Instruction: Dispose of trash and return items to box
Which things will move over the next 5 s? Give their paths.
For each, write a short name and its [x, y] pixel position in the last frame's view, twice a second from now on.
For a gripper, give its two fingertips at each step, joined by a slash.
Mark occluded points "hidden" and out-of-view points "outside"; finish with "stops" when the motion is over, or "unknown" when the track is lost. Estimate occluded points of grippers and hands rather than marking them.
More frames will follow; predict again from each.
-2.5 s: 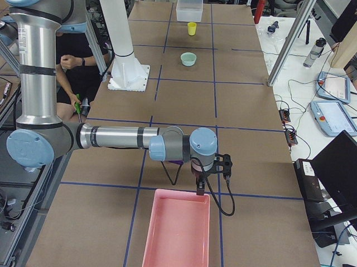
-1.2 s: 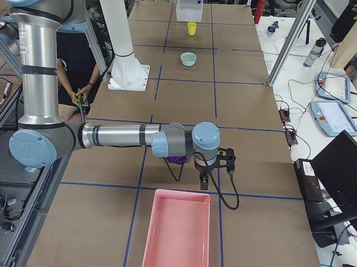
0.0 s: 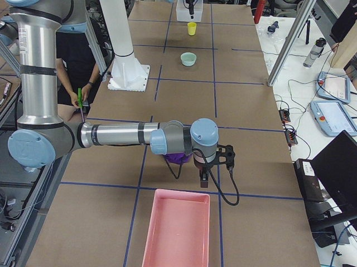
yellow cup: [192, 29] [192, 29] [192, 29] [192, 29] [192, 29] [193, 25] [195, 20] [204, 10] [211, 3] hidden hidden
robot's left gripper: [193, 17]/[192, 21] [194, 21]/[194, 25] [193, 23]/[193, 28] [193, 26]/[192, 29] [193, 28]/[192, 28] [192, 25]/[192, 25] [194, 21]/[194, 21] [204, 11]/[204, 11] outside outside outside
robot's right gripper: [204, 164]/[204, 184] [205, 163]/[205, 183] [205, 163]/[205, 183] [205, 163]/[205, 182] [206, 162]/[206, 181] [206, 153]/[207, 172] [200, 145]/[201, 163] [192, 144]/[192, 161] [183, 143]/[183, 159] [175, 144]/[176, 159] [173, 148]/[175, 162]

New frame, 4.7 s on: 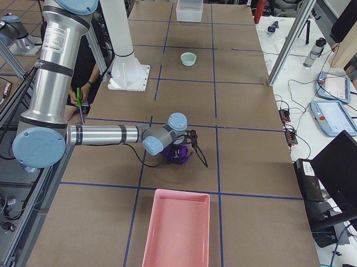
yellow cup: hidden hidden hidden hidden hidden hidden [191, 4] [191, 8] [190, 12] stops
purple cloth: [175, 154] [175, 154] [176, 153] [182, 143] [188, 133] [195, 120] [201, 110] [203, 108] [205, 106] [205, 107] [207, 110]
robot's left gripper: outside outside outside outside outside outside [192, 3]/[192, 3] [191, 9]/[191, 9] [191, 11]/[191, 11] [194, 9]/[191, 12] [198, 2]/[194, 7]
robot's right gripper: [174, 146]/[175, 160] [173, 150]/[174, 161] [174, 152]/[174, 154] [179, 140]/[179, 142] [186, 127]/[186, 128] [194, 107]/[194, 109] [199, 98]/[198, 100] [200, 96]/[200, 98] stops

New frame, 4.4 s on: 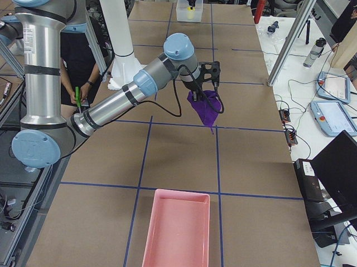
purple cloth: [205, 106] [206, 109] [206, 122] [202, 155] [197, 183] [189, 205] [181, 226] [176, 240] stops
robot's left gripper: [193, 9]/[191, 12] [197, 4]/[193, 9] outside outside [210, 8]/[210, 11] [205, 25]/[205, 27] [205, 33]/[205, 35] [201, 42]/[202, 45] [197, 48]/[198, 53] [191, 53]/[192, 58] [188, 54]/[189, 59]
robot's right gripper: [201, 95]/[201, 97] [201, 97]/[201, 98] [204, 106]/[204, 108] [204, 142]/[205, 144] [190, 180]/[191, 182] [177, 208]/[178, 210] [175, 226]/[175, 228] [175, 225]/[179, 244] [178, 215]/[181, 239] [185, 201]/[187, 224] [190, 191]/[193, 213]

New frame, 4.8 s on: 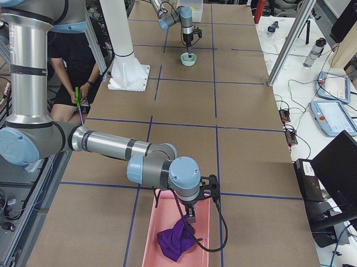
mint green bowl: [189, 59] [188, 57] [188, 55] [191, 47] [198, 32] [205, 18] [202, 10] [197, 5] [191, 1] [191, 4] [192, 6]
robot's left gripper: [189, 54]/[190, 59] [187, 56]/[188, 59] [187, 57]/[187, 57] [192, 45]/[192, 46] [201, 32]/[201, 33] [206, 17]/[206, 17] [208, 1]/[208, 1] outside outside outside outside
robot's right gripper: [189, 193]/[192, 216] [191, 188]/[194, 210] [195, 176]/[197, 197] [195, 171]/[196, 191] [199, 163]/[199, 182] stops

